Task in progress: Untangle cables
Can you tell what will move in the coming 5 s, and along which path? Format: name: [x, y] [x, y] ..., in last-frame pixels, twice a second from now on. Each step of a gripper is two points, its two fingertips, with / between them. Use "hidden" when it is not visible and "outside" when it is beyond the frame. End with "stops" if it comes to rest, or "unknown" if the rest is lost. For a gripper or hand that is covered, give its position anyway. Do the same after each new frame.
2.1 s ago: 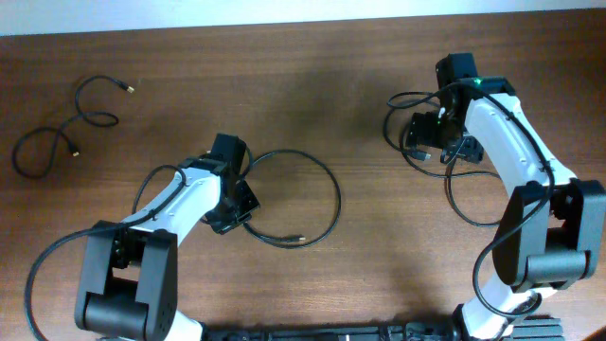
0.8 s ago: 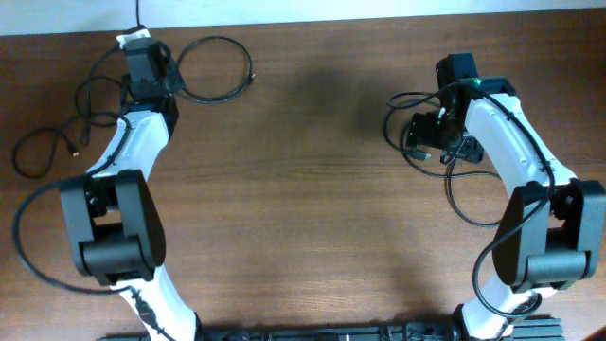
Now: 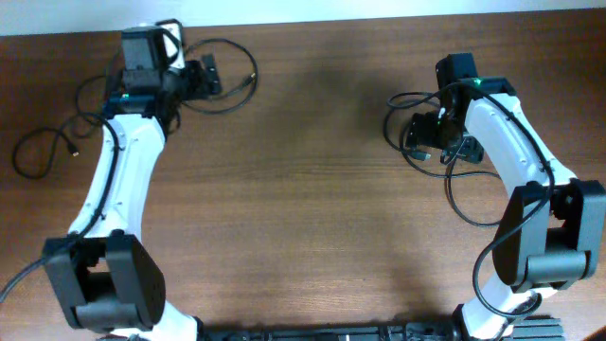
robot's left gripper: [172, 76]/[216, 69] [232, 127]/[275, 121] [243, 130]/[286, 125] [243, 130]/[286, 125] [271, 124]/[314, 122] [307, 111]/[352, 117] [333, 119]/[373, 130] [357, 124]/[396, 139] [353, 130]/[392, 146] [379, 125]/[400, 141] [418, 136]/[425, 143]
robot's right gripper: [415, 144]/[459, 155] [414, 136]/[457, 147] [382, 131]/[418, 146] [381, 129]/[407, 149] [404, 123]/[431, 138] [416, 126]/[447, 144] [422, 131]/[455, 151] [429, 131]/[464, 152] [434, 132]/[470, 153] [439, 132]/[476, 154] [471, 148]/[507, 177]

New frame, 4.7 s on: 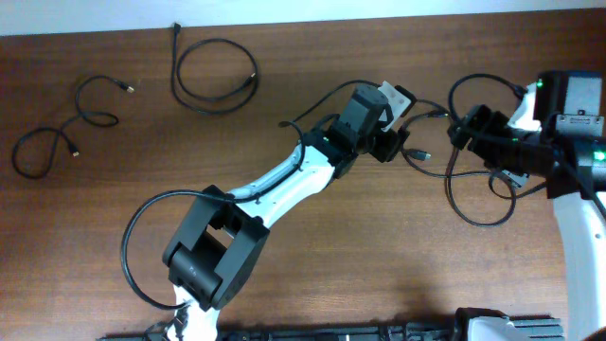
black figure-eight cable: [445, 159] [445, 159] [445, 159] [445, 159] [445, 159] [431, 158] [401, 159] [394, 159] [394, 159] [394, 159] [383, 164]
robot's left gripper: [386, 117]/[408, 135] [426, 144]/[426, 144] [413, 138]/[413, 138] [406, 137]/[406, 137] [409, 138]/[409, 138] [405, 149]/[405, 149] [334, 166]/[334, 166] [363, 146]/[363, 146] [381, 151]/[381, 151] [372, 161]/[372, 161] [338, 180]/[338, 180]
robot's right gripper: [450, 130]/[486, 156] [472, 156]/[509, 186] [471, 160]/[511, 192] [471, 161]/[512, 193] [474, 160]/[516, 193] [474, 162]/[516, 195] [474, 161]/[517, 193] [469, 161]/[510, 194] [463, 161]/[503, 194] stops

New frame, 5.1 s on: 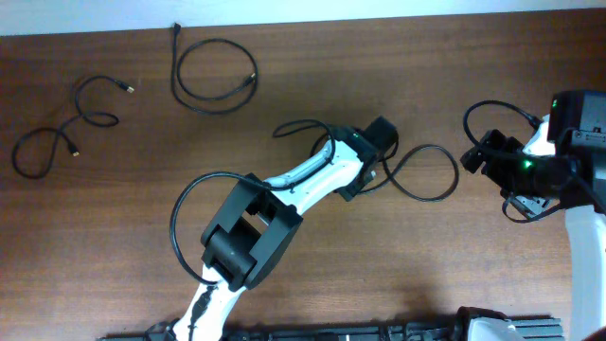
black figure-eight cable: [381, 165] [374, 166] [374, 166] [374, 166] [374, 166] [373, 167] [371, 169] [349, 169] [257, 150] [179, 151] [168, 156]
robot's left gripper: [332, 179]/[332, 179] [335, 149]/[335, 149] [308, 144]/[352, 150] [302, 170]/[343, 155] [297, 186]/[330, 171] [295, 188]/[327, 173] [308, 182]/[317, 178] [295, 180]/[295, 180] [204, 147]/[204, 147] [111, 161]/[111, 161] [104, 172]/[104, 171]

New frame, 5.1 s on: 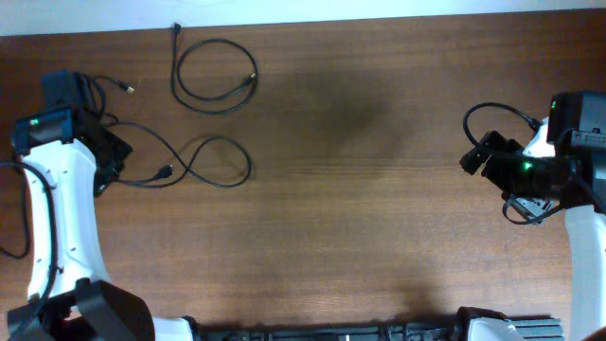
black figure-eight cable: [169, 157] [178, 172] [129, 183] [141, 181] [150, 184] [154, 190] stops
robot's left gripper: [108, 175]/[108, 175] [122, 192]/[122, 192] [72, 213]/[72, 213] [93, 213]/[93, 212] [96, 234]/[112, 194] [88, 198]/[113, 154] [115, 153]/[160, 122] [102, 194]/[155, 165] [100, 226]/[157, 203] [96, 296]/[155, 281] [113, 288]/[168, 272]

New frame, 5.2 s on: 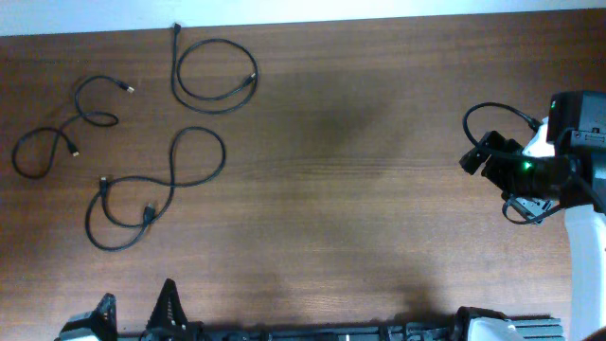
robot's left gripper: [114, 294]/[169, 280] [119, 283]/[177, 276] [138, 223]/[195, 219] [151, 203]/[203, 200] [159, 202]/[207, 197] [154, 206]/[203, 198] [154, 205]/[203, 198] [163, 202]/[213, 201] stops
robot's right gripper: [463, 161]/[505, 195] [463, 161]/[505, 195] [463, 161]/[505, 195] [463, 161]/[504, 195] [463, 161]/[504, 195] [463, 161]/[504, 195] [463, 161]/[504, 195] [463, 161]/[504, 195] [463, 161]/[504, 195] [476, 163]/[521, 197] [480, 114]/[526, 139]

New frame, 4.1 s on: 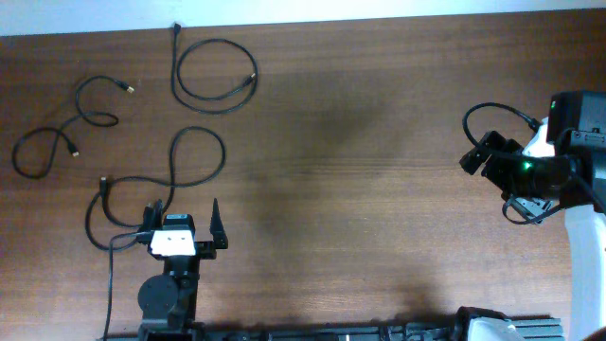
robot's right gripper: [463, 161]/[504, 195] [478, 163]/[524, 197] [475, 115]/[521, 136] [469, 163]/[518, 169] [477, 173]/[530, 176] [468, 175]/[521, 176] [455, 179]/[503, 182] [448, 186]/[496, 188] [448, 187]/[497, 188] [441, 189]/[492, 186] [437, 190]/[488, 185]

